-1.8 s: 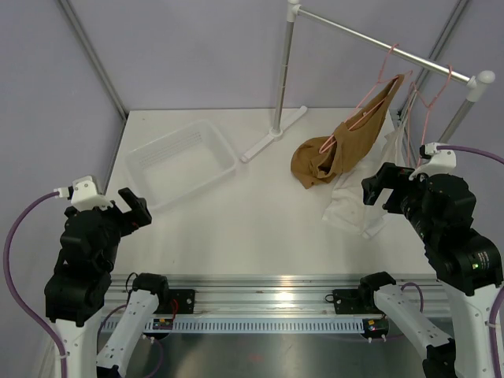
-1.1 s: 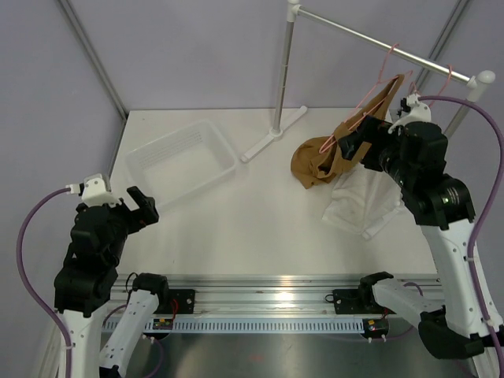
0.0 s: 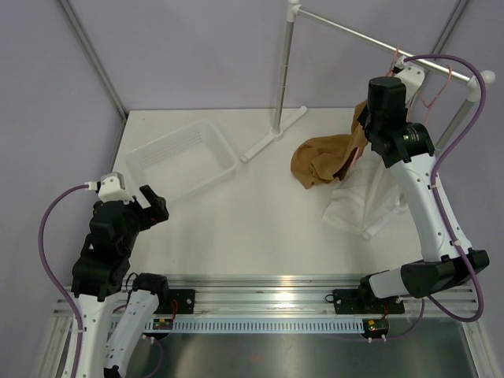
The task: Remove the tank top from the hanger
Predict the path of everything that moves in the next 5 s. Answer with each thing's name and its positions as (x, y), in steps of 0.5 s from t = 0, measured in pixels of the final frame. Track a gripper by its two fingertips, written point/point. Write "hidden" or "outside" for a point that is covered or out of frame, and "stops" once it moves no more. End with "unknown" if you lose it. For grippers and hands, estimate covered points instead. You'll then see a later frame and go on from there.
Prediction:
brown tank top: (334, 150) (336, 147) (338, 150) (325, 176) (297, 189) (275, 197) (266, 200) (267, 202) (262, 203) (267, 211) (270, 226)
pink wire hanger: (373, 110) (372, 104) (378, 107) (336, 155) (288, 175) (270, 177) (264, 179) (266, 184) (273, 201) (269, 167) (293, 135)
robot's left gripper: (134, 209)/(163, 199) (133, 208)/(163, 198) (133, 208)/(162, 198) (143, 196)/(172, 188) (203, 173)/(231, 178) (205, 164)/(232, 167) (208, 162)/(230, 164) (219, 162)/(220, 162) (185, 165)/(185, 165) (201, 182)/(201, 182) (233, 218)/(233, 218)
robot's right gripper: (373, 111)/(376, 112) (376, 99)/(376, 99) (372, 111)/(372, 111) (341, 162)/(341, 162) (299, 183)/(299, 183) (273, 189)/(273, 189) (273, 189)/(273, 189) (273, 189)/(273, 189) (289, 213)/(289, 213) (291, 205)/(291, 205) (294, 155)/(294, 155)

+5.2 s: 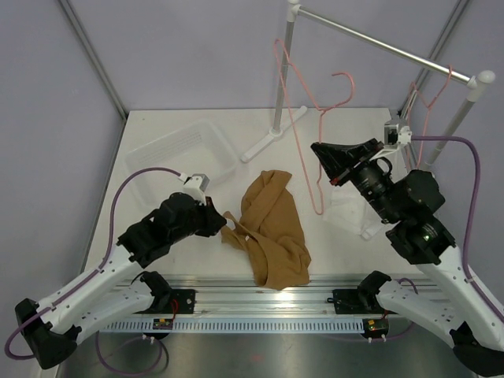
brown tank top: (271, 233) (269, 234) (269, 234) (269, 234) (269, 234) (269, 234) (269, 234) (269, 234) (269, 235) (258, 194) (187, 154)
pink wire hanger: (310, 122) (346, 141) (353, 107) (377, 78) (366, 98) (361, 98) (362, 98) (372, 98) (361, 98) (367, 97) (367, 95)
robot's left gripper: (223, 220)/(226, 220) (184, 201)/(211, 207) (153, 209)/(184, 210) (148, 207)/(180, 207) (147, 204)/(179, 203) (183, 199)/(213, 200) (246, 209)/(271, 220) (260, 227)/(276, 235) (266, 227)/(267, 227) (242, 156)/(242, 156) (161, 99)/(161, 99)
robot's right gripper: (316, 143)/(316, 143) (345, 150)/(345, 150) (349, 114)/(349, 114) (373, 84)/(373, 84) (357, 100)/(360, 101) (347, 100)/(377, 113) (334, 166)/(361, 165) (330, 190)/(353, 180) (332, 195)/(354, 184) stops

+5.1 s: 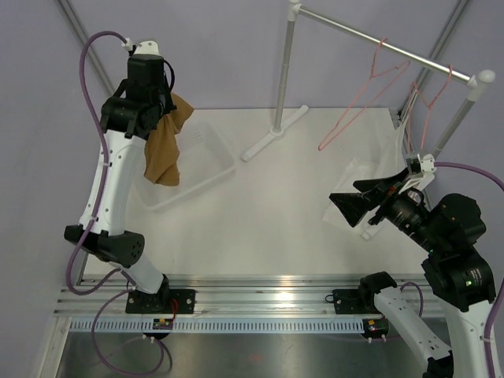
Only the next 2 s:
brown tank top: (165, 142) (187, 167) (187, 172) stops
robot's left gripper: (160, 101)/(160, 101) (176, 152)/(177, 152) (144, 153)/(176, 144) (104, 206)/(140, 195) (100, 232)/(135, 222)
robot's right gripper: (332, 193)/(354, 181) (330, 194)/(352, 182) (335, 187)/(362, 182) (351, 183)/(383, 181) (359, 186)/(393, 183)

